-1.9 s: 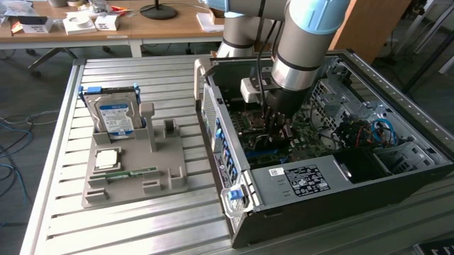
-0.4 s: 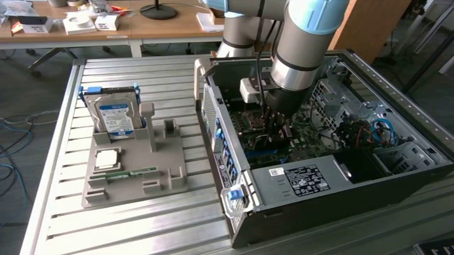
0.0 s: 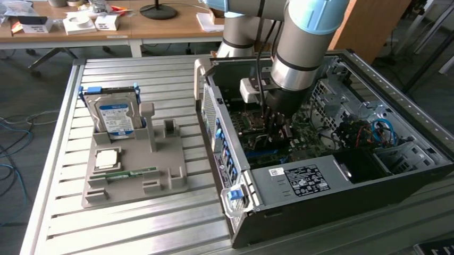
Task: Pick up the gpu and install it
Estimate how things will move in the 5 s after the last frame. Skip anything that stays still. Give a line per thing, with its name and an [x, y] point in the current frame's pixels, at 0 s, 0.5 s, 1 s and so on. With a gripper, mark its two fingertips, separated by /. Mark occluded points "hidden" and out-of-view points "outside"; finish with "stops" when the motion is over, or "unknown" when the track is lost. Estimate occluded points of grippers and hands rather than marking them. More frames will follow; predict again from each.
gripper: [250, 149]/[252, 155] [250, 148]/[252, 155] [249, 146]/[253, 157] [250, 145]/[254, 156] [251, 142]/[255, 153] [252, 140]/[256, 151] [253, 138]/[257, 149] [254, 134]/[259, 145] [256, 130]/[260, 142] [257, 126]/[262, 138] [259, 123]/[264, 134]

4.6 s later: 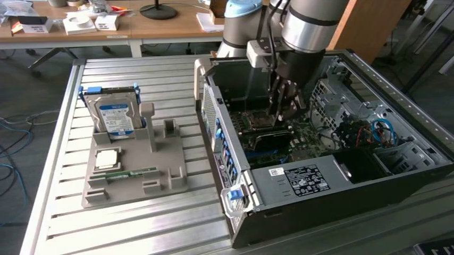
gripper: [258, 126]/[262, 137] [259, 122]/[264, 134] [260, 121]/[264, 133] [260, 121]/[264, 133] [260, 120]/[265, 132] [260, 120]/[265, 132] [260, 120]/[265, 132] [260, 121]/[264, 131] [262, 125]/[263, 127] stops

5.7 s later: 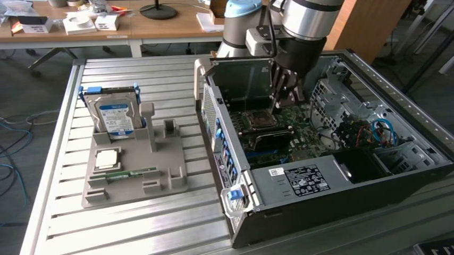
gripper: [260, 124]/[260, 124] [260, 124]/[260, 124] [259, 126]/[259, 126] [258, 128]/[258, 128] [257, 130]/[258, 130] [257, 130]/[257, 130] [254, 130]/[254, 130] [253, 132]/[253, 132] [250, 134]/[250, 135] stops

